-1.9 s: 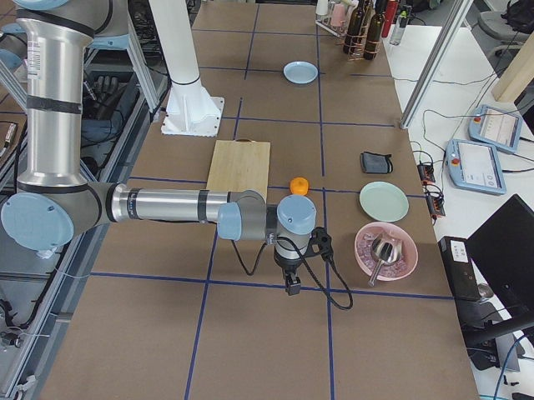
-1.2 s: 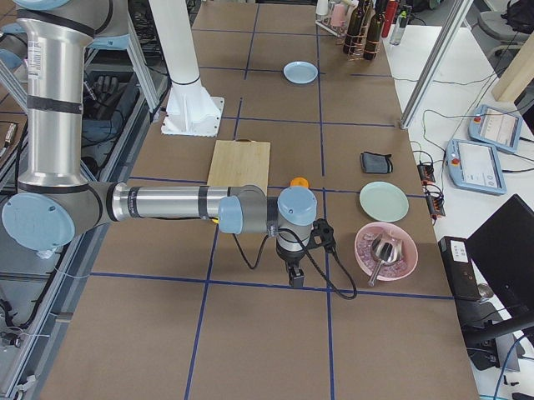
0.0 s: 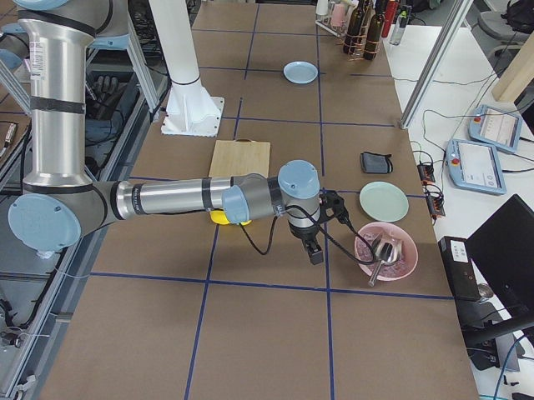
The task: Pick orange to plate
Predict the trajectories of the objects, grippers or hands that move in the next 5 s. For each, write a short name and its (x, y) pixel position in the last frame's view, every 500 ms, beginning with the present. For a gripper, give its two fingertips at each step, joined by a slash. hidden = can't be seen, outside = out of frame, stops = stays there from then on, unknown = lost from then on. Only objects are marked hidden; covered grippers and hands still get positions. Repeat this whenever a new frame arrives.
light blue plate: (300, 72) (300, 72) (300, 72) (300, 72) (300, 72) (301, 74) (302, 83) (304, 99) (306, 115) stops
robot's left gripper: outside (310, 4)/(306, 9) (304, 31)/(302, 37) (300, 54)/(300, 60) (300, 63)/(301, 67) (300, 66)/(300, 67) (304, 67)/(304, 67) (311, 87)/(311, 87) (305, 105)/(306, 105) (303, 106)/(304, 107) (306, 74)/(304, 82)

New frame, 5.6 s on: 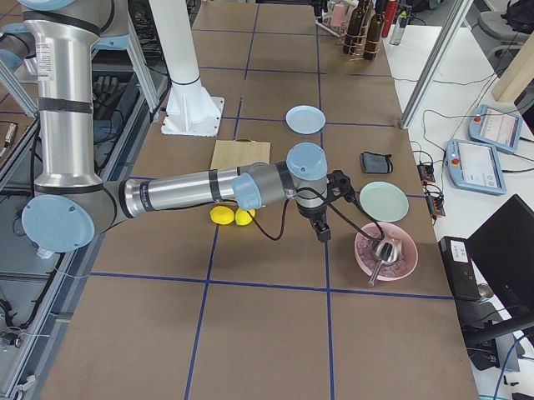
orange: hidden hidden (299, 187) (299, 187) (299, 187) (299, 187) (299, 186) (300, 182) (301, 174) (310, 126) (307, 121)
robot's left gripper: (324, 16)/(319, 25) outside outside stops
robot's right gripper: (308, 213)/(321, 238) (312, 207)/(325, 231) (316, 188)/(329, 211) (316, 166)/(325, 185) (308, 167)/(315, 184) (303, 175)/(310, 191) (300, 178)/(307, 194) (298, 182)/(304, 197) (300, 170)/(306, 182) (310, 125)/(312, 135) (308, 113)/(309, 121)

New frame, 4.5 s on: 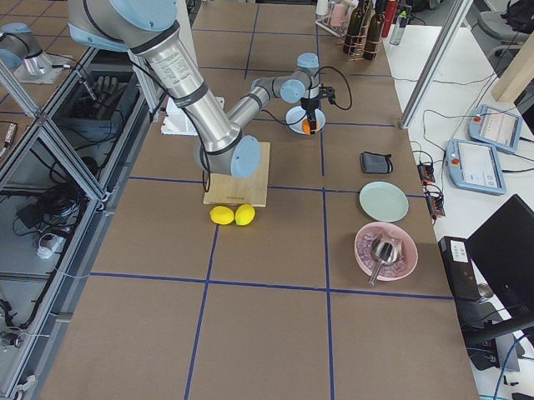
orange: (310, 126) (307, 121) (304, 117) (304, 117) (304, 117) (304, 117) hidden (304, 117) stops
robot's right gripper: (310, 125)/(312, 135) (308, 113)/(309, 121) (304, 115)/(305, 123) (306, 109)/(307, 119) (322, 102)/(327, 114) (331, 132)/(344, 147) (322, 190)/(339, 210) (289, 259)/(297, 289) (274, 275)/(278, 307) (276, 279)/(283, 310) (284, 267)/(294, 296)

